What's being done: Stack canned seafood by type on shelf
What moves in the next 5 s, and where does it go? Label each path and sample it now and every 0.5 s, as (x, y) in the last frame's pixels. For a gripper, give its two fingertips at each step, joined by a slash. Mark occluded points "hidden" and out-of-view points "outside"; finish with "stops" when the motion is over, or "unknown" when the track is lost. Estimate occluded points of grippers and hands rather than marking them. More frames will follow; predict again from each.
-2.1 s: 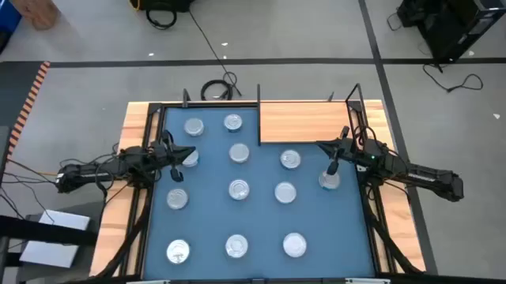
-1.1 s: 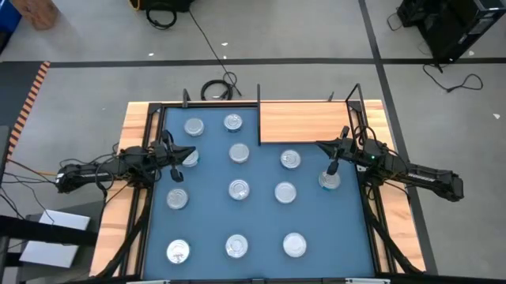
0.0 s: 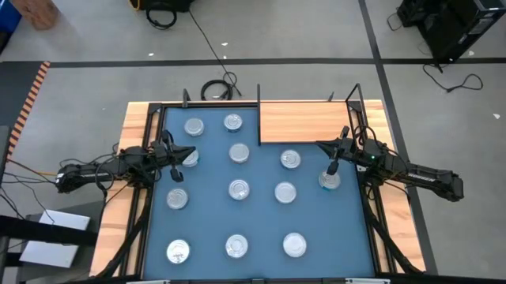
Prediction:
robot's left gripper: (195, 149)/(195, 149) (195, 148)/(195, 149) (195, 148)/(195, 149) (195, 148)/(195, 149) (195, 149)/(196, 150) (196, 150)/(196, 151) (197, 156)/(198, 156) (197, 155)/(197, 156) (197, 154)/(197, 155) (201, 157)/(201, 158) (204, 159)/(204, 160)
robot's right gripper: (315, 143)/(315, 142) (315, 143)/(315, 142) (315, 143)/(315, 141) (315, 142)/(316, 140) (318, 136)/(319, 135) (323, 132)/(323, 131) (321, 131)/(321, 130) (307, 128)/(307, 127) (282, 144)/(282, 144) (267, 159)/(267, 159) (254, 177)/(254, 176)

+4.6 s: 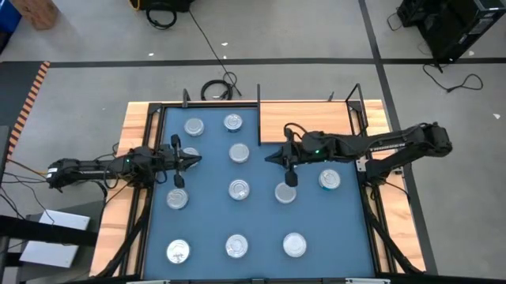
robot's right gripper: (265, 160)/(265, 160) (252, 182)/(252, 180) (247, 192)/(246, 188) (246, 199)/(244, 194) (249, 197)/(247, 193) (250, 195)/(247, 191) (248, 195)/(247, 190) (243, 195)/(243, 190) (249, 193)/(247, 188) stops

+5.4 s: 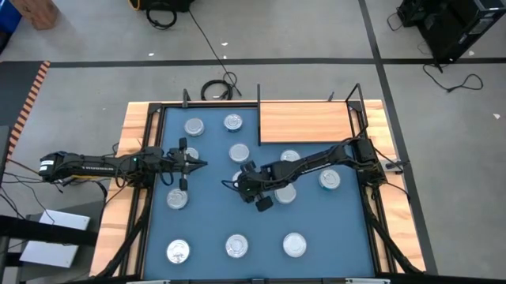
blue-labelled can with silver lid: (242, 181) (240, 182) (249, 177) (258, 173) hidden (262, 157) (254, 159) hidden hidden hidden (251, 158)
robot's right gripper: (247, 189)/(246, 189) (243, 188)/(243, 188) (248, 185)/(248, 185) (261, 177)/(261, 177) (280, 156)/(280, 156) (274, 157)/(274, 157) (255, 170)/(253, 161) (251, 164)/(248, 150) (253, 162)/(250, 150) (256, 166)/(253, 157) (248, 176)/(245, 169)

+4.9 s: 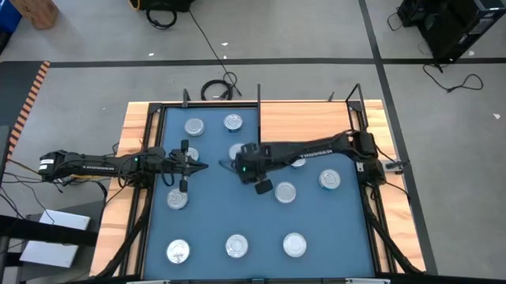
blue-labelled can with silver lid: (249, 155) (260, 168) hidden hidden hidden hidden hidden hidden hidden hidden hidden
robot's right gripper: (250, 175)/(247, 168) (265, 173)/(265, 166) (305, 141)/(307, 135) (321, 124)/(323, 118) (329, 111)/(332, 106) (331, 111)/(334, 105) (331, 111)/(334, 105) (308, 113)/(311, 107) (301, 111)/(304, 105) (295, 112)/(297, 106) (300, 111)/(303, 105)

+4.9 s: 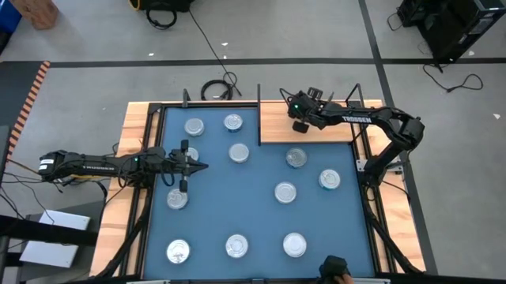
robot's left gripper: (208, 166)/(208, 167) (208, 166)/(208, 167) (208, 166)/(208, 167) (208, 166)/(208, 167) (208, 163)/(208, 164) (208, 170)/(207, 171) (215, 186)/(214, 187) (209, 201)/(209, 202) (194, 218)/(194, 219) (186, 227)/(186, 228) (193, 233)/(193, 234)
robot's right gripper: (300, 111)/(303, 105) (300, 121)/(305, 109) (299, 122)/(303, 114) (295, 120)/(296, 119) (278, 132)/(278, 132) (276, 160)/(276, 160) (279, 180)/(279, 179) (278, 183)/(278, 182) (278, 185)/(278, 184) (277, 180)/(278, 179) (278, 178)/(278, 178)

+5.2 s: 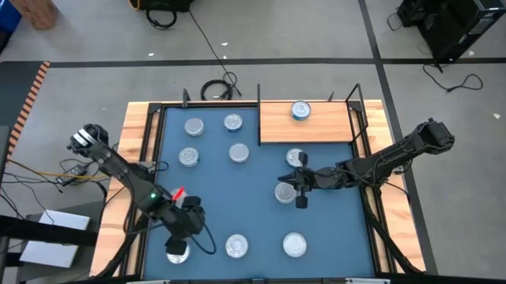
round silver can: (285, 192) (285, 192) (285, 192) (285, 192) (282, 195) (266, 203) (255, 210) stops
robot's left gripper: (198, 233)/(198, 234) (214, 224)/(214, 224) (216, 217)/(216, 217) (214, 214)/(214, 215) (218, 207)/(218, 208) (227, 205)/(227, 205) (235, 203)/(235, 203) (239, 209)/(239, 209) (241, 209)/(239, 211) (245, 211)/(242, 215) (249, 211)/(246, 214)
robot's right gripper: (278, 179)/(278, 179) (285, 180)/(285, 179) (290, 177)/(290, 177) (292, 180)/(293, 179) (293, 191)/(293, 191) (275, 196)/(275, 196) (260, 199)/(260, 198) (274, 187)/(274, 187) (279, 186)/(279, 186) stops

